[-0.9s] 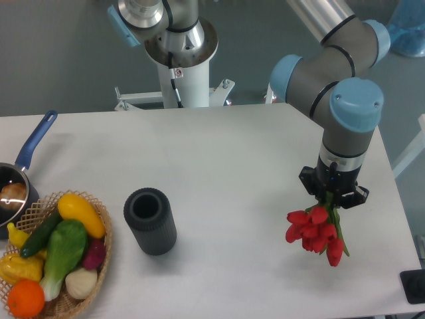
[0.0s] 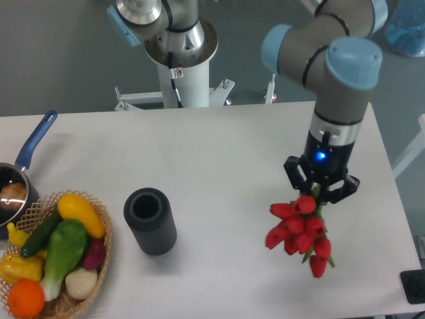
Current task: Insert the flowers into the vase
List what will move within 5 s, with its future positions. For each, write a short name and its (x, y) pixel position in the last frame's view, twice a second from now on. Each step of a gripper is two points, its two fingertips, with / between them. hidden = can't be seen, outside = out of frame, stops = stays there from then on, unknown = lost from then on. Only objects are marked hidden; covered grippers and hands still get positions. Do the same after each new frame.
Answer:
red tulip bouquet: (302, 231) (226, 219) (149, 207) (110, 174) (125, 176) (131, 180) (127, 171) (118, 157) (99, 154) (91, 175) (87, 192)
dark ribbed cylindrical vase: (150, 221) (150, 221) (150, 221) (150, 221) (152, 221) (158, 222) (147, 223) (134, 223) stops
gripper: (312, 205)/(312, 205) (243, 221)/(243, 221) (167, 208)/(167, 208) (124, 179)/(124, 179) (132, 180)/(132, 180) (145, 184)/(145, 184) (140, 177)/(140, 177) (131, 164)/(131, 164) (110, 158)/(110, 158) (101, 177)/(101, 177) (101, 194)/(101, 194)

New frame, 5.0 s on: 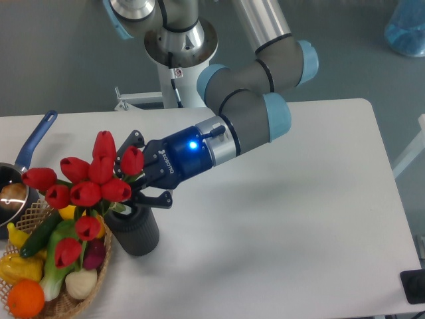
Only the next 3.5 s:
red tulip bouquet: (87, 192) (93, 202) (98, 208) (103, 209) (111, 207) (114, 205) stops
gripper: (101, 194)/(101, 194) (106, 204)/(106, 204) (112, 209)/(112, 209) (116, 214)/(112, 205) (144, 229)/(123, 192) (157, 221)/(133, 186) (184, 195)/(155, 164) (262, 190)/(229, 170)

